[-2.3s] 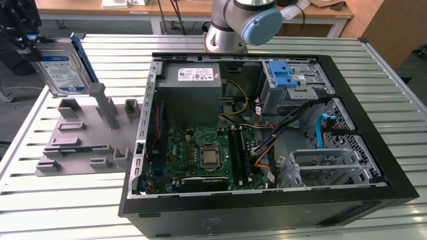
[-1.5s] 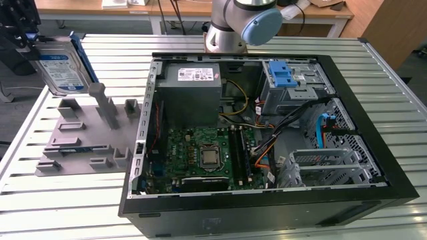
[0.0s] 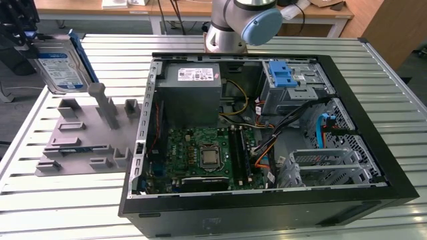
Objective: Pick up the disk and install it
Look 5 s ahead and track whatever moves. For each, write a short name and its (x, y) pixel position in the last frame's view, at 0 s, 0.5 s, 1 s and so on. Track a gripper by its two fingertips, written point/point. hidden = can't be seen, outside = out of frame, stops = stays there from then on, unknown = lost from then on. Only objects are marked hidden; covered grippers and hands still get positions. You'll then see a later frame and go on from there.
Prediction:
black gripper: (34, 56)/(37, 49) (33, 55)/(37, 48) (33, 54)/(36, 47) (32, 53)/(36, 46) (32, 53)/(35, 45) (32, 52)/(35, 45) (31, 51)/(34, 44) (31, 51)/(34, 43) stops

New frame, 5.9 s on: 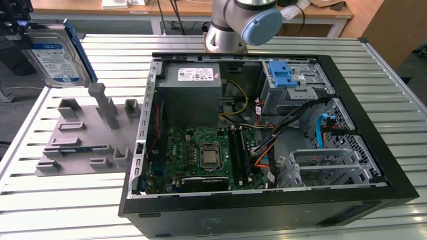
hard disk in blue caddy: (57, 56) (57, 55) (56, 54) (56, 53) (56, 52) (55, 51) (54, 50) stops
black gripper: (28, 47)/(31, 39) (28, 46)/(31, 38) (27, 45)/(30, 37) (27, 44)/(30, 37) (26, 43)/(29, 35) (25, 41)/(28, 34) (24, 40)/(27, 33) (23, 39)/(26, 32) stops

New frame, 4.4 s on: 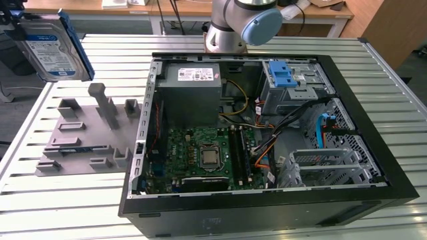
hard disk in blue caddy: (53, 48) (52, 48) (52, 47) (51, 45) (50, 44) (49, 42) (49, 41) (48, 39) (47, 38) stops
black gripper: (22, 38)/(25, 31) (22, 37)/(25, 30) (21, 36)/(24, 29) (20, 34)/(23, 27) (19, 32)/(22, 25) (17, 30)/(21, 23) (16, 29)/(20, 22) (15, 27)/(18, 20) (14, 25)/(18, 19) (13, 24)/(17, 17) (12, 22)/(16, 16)

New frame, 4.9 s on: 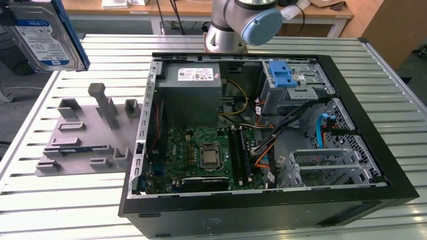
hard disk in blue caddy: (46, 35) (45, 33) (44, 32) (43, 31) (43, 31) (42, 29) (40, 27) (39, 25) (37, 22) (36, 20) (35, 18)
black gripper: (13, 23)/(16, 16) (11, 20)/(14, 14) (9, 19)/(13, 12) (9, 18)/(12, 11) (8, 17)/(11, 11) (7, 15)/(10, 9) (5, 13)/(9, 6) (3, 10)/(7, 3) outside outside outside

